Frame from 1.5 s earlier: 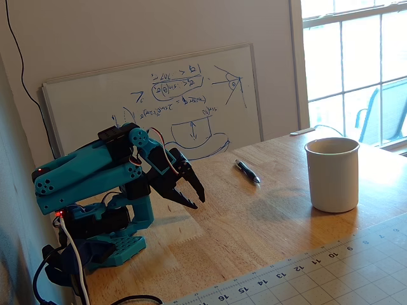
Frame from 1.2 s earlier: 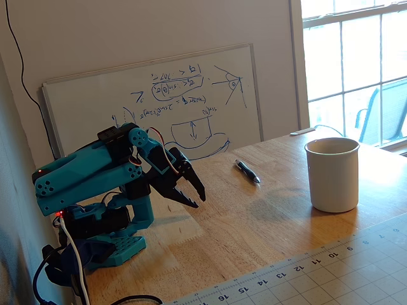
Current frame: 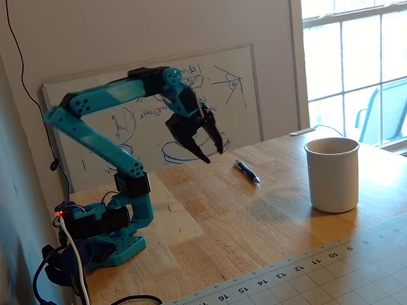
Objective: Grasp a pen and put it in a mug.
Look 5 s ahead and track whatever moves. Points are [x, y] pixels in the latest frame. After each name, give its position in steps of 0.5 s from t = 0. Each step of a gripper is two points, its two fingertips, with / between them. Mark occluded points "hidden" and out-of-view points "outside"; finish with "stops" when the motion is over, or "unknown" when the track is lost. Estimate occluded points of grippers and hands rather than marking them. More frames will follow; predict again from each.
black and silver pen: [248, 172] [248, 172] [248, 172] [248, 172] [249, 172] [248, 172] [245, 172] [244, 168] [257, 108] [278, 62] [291, 56]
gripper: [210, 164]/[219, 157] [227, 151]/[243, 143] [235, 155]/[251, 149] [244, 168]/[260, 162] [244, 175]/[261, 171] [241, 175]/[258, 171] [241, 174]/[245, 173] [242, 170]/[246, 169] [250, 123]/[253, 122] [280, 57]/[284, 56] [297, 47]/[300, 47]

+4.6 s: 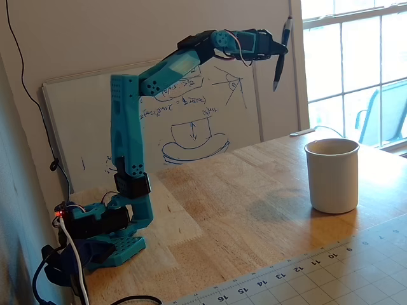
black and silver pen: [282, 53] [294, 56] [305, 60] [315, 71] [329, 102] [331, 126] [335, 166] [339, 165] stops
gripper: [284, 51]/[287, 51] [298, 45]/[300, 45] [310, 65]/[312, 66] [320, 74]/[323, 75] [332, 101]/[334, 102] [334, 112]/[337, 113] [324, 83]/[332, 85] [288, 78]/[288, 78] [237, 140]/[237, 140] [219, 199]/[219, 199] [203, 213]/[203, 213]

